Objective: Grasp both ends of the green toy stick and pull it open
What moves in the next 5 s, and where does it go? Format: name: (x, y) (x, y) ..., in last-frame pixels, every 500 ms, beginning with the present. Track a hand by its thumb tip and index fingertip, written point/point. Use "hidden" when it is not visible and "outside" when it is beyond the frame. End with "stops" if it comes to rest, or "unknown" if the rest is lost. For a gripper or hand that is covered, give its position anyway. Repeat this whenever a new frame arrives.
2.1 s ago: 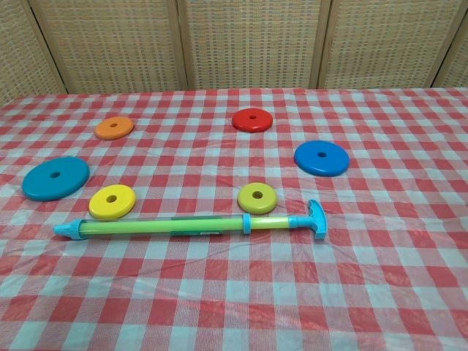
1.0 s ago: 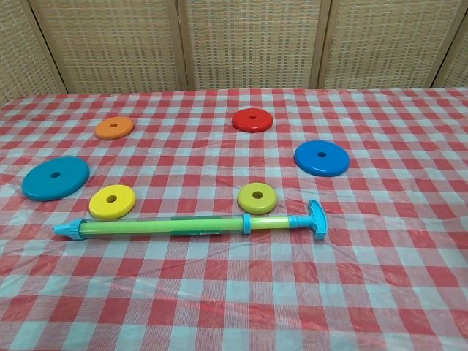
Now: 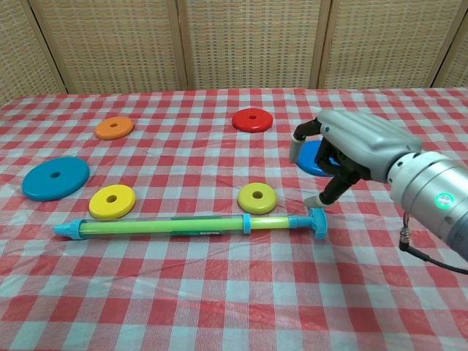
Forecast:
green toy stick with blue ends: (190, 225) (190, 225) (190, 225) (189, 229) (185, 240) (196, 221) (216, 175) (232, 137) (243, 138) (253, 139) (260, 139)
left robot hand: outside outside outside outside outside outside outside outside (70, 142)/(82, 120) (120, 159)/(130, 139) (138, 167)/(147, 146)
right robot hand: (306, 202)/(293, 161) (294, 217)/(288, 195) (295, 228)/(287, 213) (298, 232)/(289, 215) (303, 225)/(297, 210) (310, 187)/(304, 174) (318, 143)/(313, 130) (325, 108)/(322, 95) (336, 108)/(332, 96) (347, 112)/(343, 100) (355, 115)/(351, 103)

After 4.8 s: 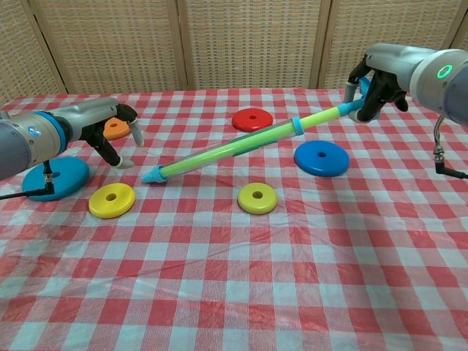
green toy stick with blue ends: (257, 140) (263, 139) (266, 138) (263, 139) (261, 137) (256, 135) (248, 132) (245, 135) (246, 137) (253, 159) (257, 173)
left robot hand: (132, 165)/(140, 144) (148, 170)/(156, 149) (160, 175)/(169, 153) (165, 176)/(172, 156) (162, 171)/(165, 152) (143, 167)/(144, 151) (105, 164)/(109, 149) (85, 166)/(88, 150) (76, 168)/(85, 147) (74, 168)/(89, 130) (36, 171)/(56, 104)
right robot hand: (352, 115)/(347, 102) (360, 115)/(356, 103) (365, 117)/(361, 104) (363, 120)/(359, 107) (365, 121)/(362, 108) (376, 122)/(374, 109) (394, 120)/(394, 106) (411, 123)/(410, 110) (416, 129)/(419, 113) (424, 147)/(421, 101) (443, 156)/(426, 80)

